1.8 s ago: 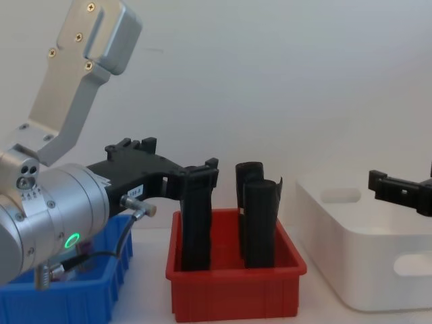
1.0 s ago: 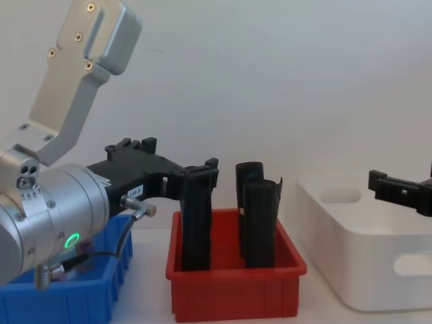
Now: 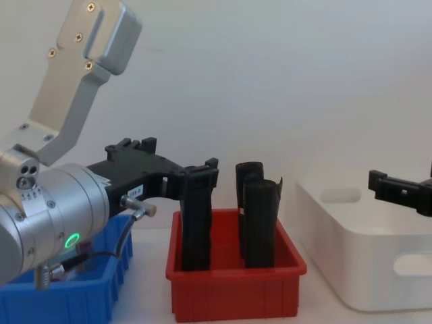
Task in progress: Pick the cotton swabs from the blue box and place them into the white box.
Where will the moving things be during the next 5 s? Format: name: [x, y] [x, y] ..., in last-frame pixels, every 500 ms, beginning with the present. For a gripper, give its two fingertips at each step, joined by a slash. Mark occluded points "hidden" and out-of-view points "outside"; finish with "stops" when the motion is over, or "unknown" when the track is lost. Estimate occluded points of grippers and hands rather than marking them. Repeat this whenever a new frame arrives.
cotton swab jar with light blue lid: [59, 271] [59, 271] [59, 271] [59, 271] [59, 271] [59, 271] [59, 271] [72, 243] [86, 211] [110, 170] [143, 153]
left gripper: [150, 146]/[212, 170] [135, 146]/[196, 169] [103, 160]/[159, 180] [82, 188]/[131, 205] [62, 216]/[103, 229] [45, 241]/[79, 251] [49, 248]/[77, 254] [62, 217]/[88, 223] [78, 182]/[101, 189] [103, 141]/[125, 147] [139, 121]/[157, 126]

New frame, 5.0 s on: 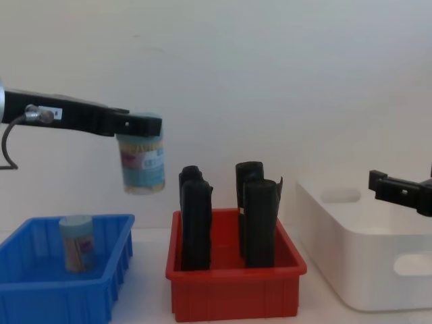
cotton swab jar with light blue lid: [142, 154] [164, 145] [177, 140] [180, 139] [181, 138] [181, 138] [181, 138] [179, 138] [179, 136] [230, 129] [300, 121]
left gripper: [138, 122]/[155, 127] [161, 111]/[177, 114] [175, 105]/[189, 107] [178, 103]/[192, 106] [179, 103]/[193, 105] [179, 103]/[194, 105] [179, 103]/[194, 105] [178, 103]/[193, 105] [171, 103]/[197, 106] stops
right gripper: [375, 180]/[431, 169] [362, 182]/[422, 169] [322, 183]/[381, 166] [257, 182]/[313, 158] [207, 181]/[262, 152] [178, 181]/[233, 151] [160, 176]/[213, 150] [153, 169]/[192, 149] [154, 164]/[184, 148] [204, 156]/[233, 142] [271, 145]/[301, 135]

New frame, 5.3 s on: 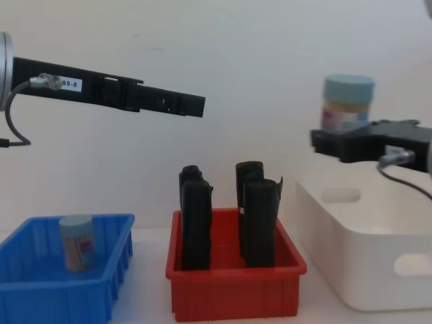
cotton swab jar with light blue lid: [346, 115] [394, 145] [389, 174] [372, 250] [367, 260] stops
left gripper: [169, 103]/[198, 107] [169, 103]/[198, 107] [169, 103]/[198, 107] [169, 103]/[198, 107] [169, 103]/[198, 107] [169, 103]/[198, 107] [161, 104]/[201, 114] [157, 119]/[205, 135] [155, 133]/[209, 153] [153, 142]/[211, 165] [150, 146]/[212, 170]
right gripper: [317, 138]/[346, 130] [366, 166]/[395, 159] [365, 193]/[393, 186] [352, 213]/[394, 203] [347, 211]/[396, 200] [355, 173]/[406, 163] [361, 164]/[414, 155] [368, 169]/[424, 160] [373, 175]/[431, 166] [375, 179]/[431, 169] [375, 180]/[431, 169]

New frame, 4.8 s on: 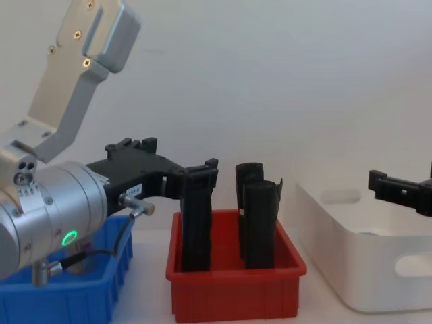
black roll of bags: [260, 238] [260, 238] [260, 238] [260, 238] [260, 238] [260, 238] [260, 238] [260, 238] [259, 231] [262, 198] [283, 174]
right gripper: [375, 180]/[431, 169] [375, 180]/[431, 169] [359, 185]/[417, 174] [334, 192]/[391, 178] [298, 200]/[350, 183] [268, 207]/[317, 188] [249, 213]/[295, 194] [241, 211]/[279, 193] [240, 199]/[269, 185] [246, 162]/[276, 150] [270, 135]/[299, 124]

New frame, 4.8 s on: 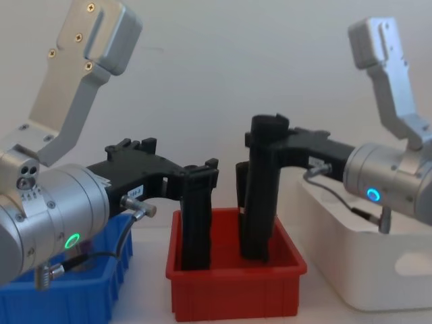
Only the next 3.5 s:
black roll of bags: [263, 179] [313, 166] [362, 153] [411, 140] [416, 183] [421, 226] [407, 244] [394, 262]
right gripper: [250, 140]/[279, 129] [299, 127]/[329, 117] [347, 114]/[378, 106] [396, 101]/[427, 95] [402, 120]/[429, 114] [408, 139]/[431, 134] [405, 139]/[431, 134] [402, 140]/[431, 134]

